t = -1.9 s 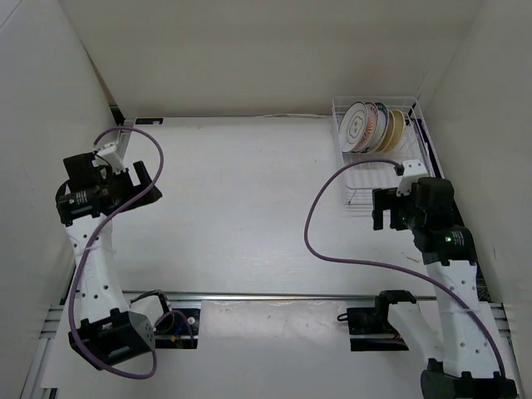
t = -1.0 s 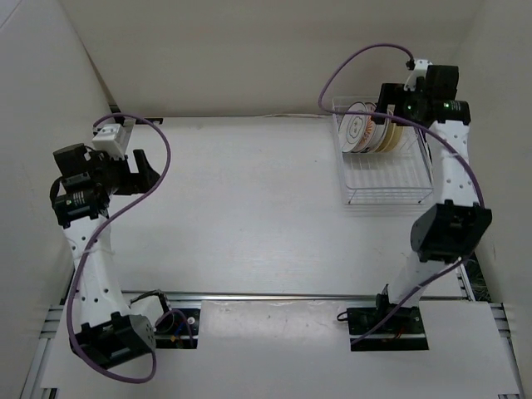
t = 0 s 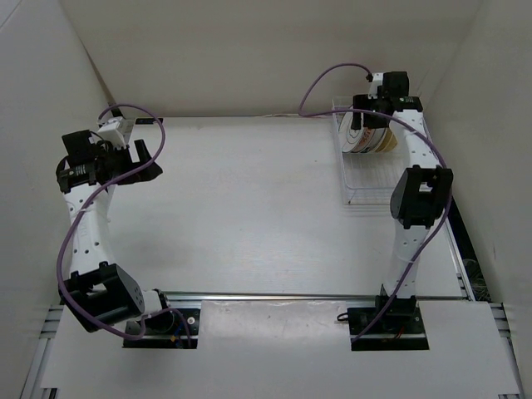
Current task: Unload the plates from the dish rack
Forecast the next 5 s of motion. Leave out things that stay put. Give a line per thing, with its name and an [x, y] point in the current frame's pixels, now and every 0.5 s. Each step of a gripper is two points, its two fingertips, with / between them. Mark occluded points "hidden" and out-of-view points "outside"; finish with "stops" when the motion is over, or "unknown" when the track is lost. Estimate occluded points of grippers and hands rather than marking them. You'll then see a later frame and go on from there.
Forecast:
white plate with thin dark rim: [353, 127] [353, 127] [357, 120] [360, 104] [303, 148] [272, 173] [269, 174] [266, 174] [238, 160] [200, 149] [184, 149]
robot's left gripper: [137, 172]/[161, 169] [138, 176]/[162, 173] [134, 178]/[160, 175] [142, 173]/[165, 168] [214, 158]/[224, 153] [245, 164]/[247, 157] [257, 172]/[257, 171] [250, 170]/[251, 169] [210, 142]/[211, 141] [172, 143]/[172, 142] [172, 155]/[173, 154]
robot's right gripper: [354, 127]/[372, 126] [358, 120]/[366, 119] [368, 115]/[368, 115] [383, 88]/[383, 88] [314, 143]/[314, 143] [284, 160]/[284, 160] [281, 161]/[281, 161] [292, 165]/[301, 169] [333, 178]/[346, 178] [368, 179]/[386, 184] [369, 180]/[388, 185]

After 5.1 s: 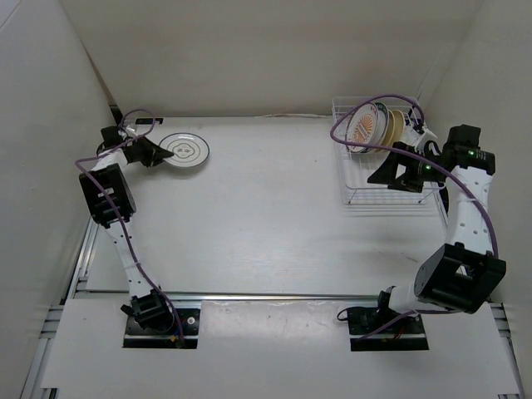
plate with orange sunburst pattern: [362, 127] [362, 127] [362, 127] [362, 127] [362, 127] [362, 127] [362, 127] [364, 116] [349, 109] [278, 160] [246, 177]
robot's left gripper: [172, 155]/[172, 154] [166, 164]/[171, 154] [150, 170]/[164, 155] [151, 155]/[168, 144] [188, 169]/[196, 163] [194, 172]/[203, 168] [189, 169]/[201, 168] [186, 172]/[200, 172] [183, 172]/[199, 173] [196, 175]/[203, 174] [200, 179]/[204, 174]
robot's right gripper: [369, 180]/[387, 186] [368, 180]/[387, 186] [378, 166]/[400, 172] [378, 143]/[405, 144] [382, 121]/[391, 121] [375, 122]/[384, 122] [374, 125]/[375, 125] [374, 119]/[374, 119] [382, 91]/[382, 91] [293, 156]/[293, 156] [260, 168]/[260, 168]

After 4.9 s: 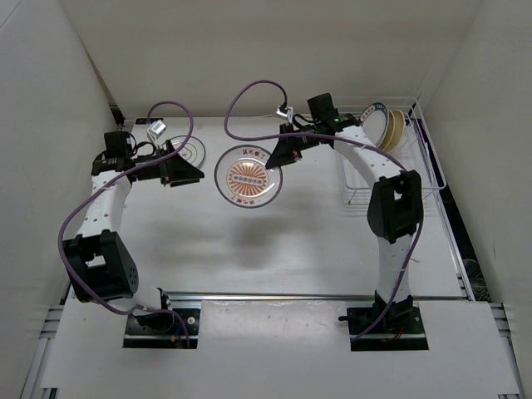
plate with orange sunburst pattern: [249, 176] [235, 180] [228, 180] [220, 164] [198, 131] [187, 142] [180, 151] [178, 154] [173, 153] [179, 154] [181, 154]
robot's left gripper: [200, 179]/[204, 174] [205, 182]/[208, 176] [210, 181]/[210, 181] [206, 169]/[206, 168] [178, 136]/[179, 135] [165, 150]/[165, 149] [166, 157]/[167, 156] [162, 163]/[168, 152] [154, 158]/[164, 146] [157, 169]/[174, 158] [144, 159]/[164, 148]
robot's right gripper: [265, 167]/[265, 167] [247, 171]/[247, 171] [244, 169]/[246, 171] [304, 144]/[313, 146] [338, 168]/[349, 169] [343, 174]/[355, 175] [343, 178]/[355, 179] [342, 177]/[355, 178] [342, 177]/[353, 177] [343, 175]/[355, 176] [361, 149]/[380, 153]

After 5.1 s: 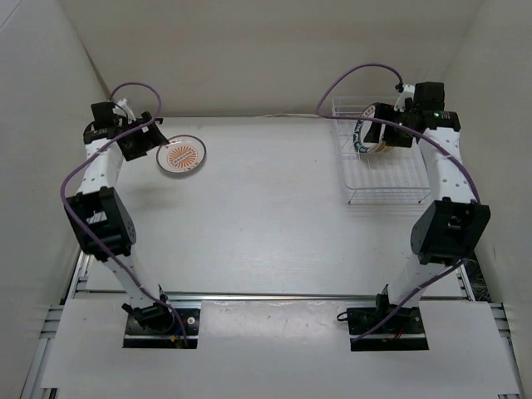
white plate with green lettered rim: [371, 127] [371, 127] [371, 127] [375, 122] [379, 116] [336, 113] [278, 167] [252, 180] [247, 181] [242, 175] [214, 146]
robot's left gripper: [148, 152]/[168, 142] [165, 157]/[184, 154] [170, 163]/[188, 162] [172, 165]/[189, 164] [173, 169]/[190, 167] [184, 173]/[196, 167] [218, 170]/[226, 164] [219, 172]/[226, 165] [225, 173]/[225, 173] [220, 171]/[220, 170] [193, 150]/[193, 150]
robot's right gripper: [366, 140]/[385, 143] [372, 121]/[393, 121] [379, 122]/[387, 122] [383, 119]/[383, 119] [392, 109]/[392, 109] [364, 101]/[364, 101] [292, 157]/[292, 157] [266, 168]/[266, 168] [261, 168]/[261, 168] [294, 161]/[302, 165] [323, 174]/[332, 173]

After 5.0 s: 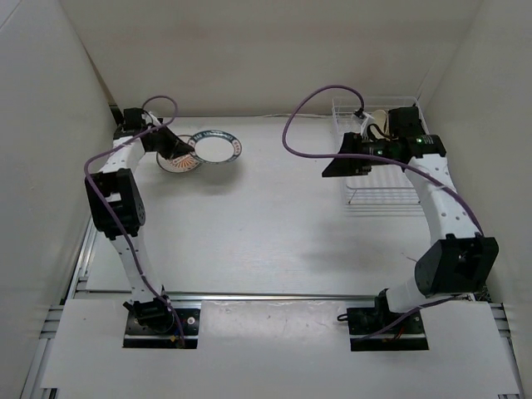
white plate with green lettered rim: [214, 146] [186, 150] [182, 151] stops
small beige plate with dark patch: [375, 131] [375, 131] [375, 131] [375, 131] [375, 131] [375, 131] [375, 131] [375, 131] [375, 130] [376, 130] [377, 117]
robot's left gripper: [193, 150]/[193, 149] [167, 154]/[167, 154] [161, 155]/[165, 150] [156, 164]/[167, 151] [152, 161]/[169, 149] [170, 143]/[189, 137] [203, 164]/[223, 164] stops
robot's right gripper: [323, 174]/[332, 173] [335, 184]/[346, 185] [334, 184]/[345, 185] [334, 183]/[345, 184] [339, 178]/[353, 180] [374, 128]/[395, 129] [375, 123]/[394, 122] [375, 123]/[391, 122] [383, 122]/[387, 122] [390, 122]/[390, 122] [404, 104]/[404, 104]

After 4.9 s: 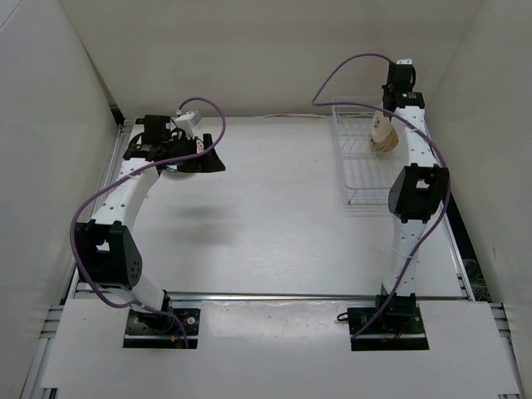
small beige plate with dark patch: [382, 121] [357, 100] [279, 170] [260, 174] [253, 174] [250, 172] [251, 151] [260, 154] [264, 161] stops
robot's left gripper: [205, 167]/[224, 167] [210, 163]/[228, 164] [231, 172]/[238, 168] [231, 174]/[238, 170] [233, 175]/[236, 174] [231, 174]/[232, 174] [233, 150]/[234, 149] [247, 164]/[248, 164] [240, 158]/[256, 152] [228, 148]/[249, 147] [230, 134]/[250, 141]
robot's right gripper: [399, 112]/[399, 112] [383, 91]/[383, 91] [292, 161]/[292, 161] [269, 163]/[269, 163] [266, 162]/[266, 162] [262, 161]/[273, 162] [304, 146]/[322, 145] [314, 170]/[333, 167] [327, 165]/[350, 161] [369, 137]/[392, 135] [383, 122]/[394, 121]

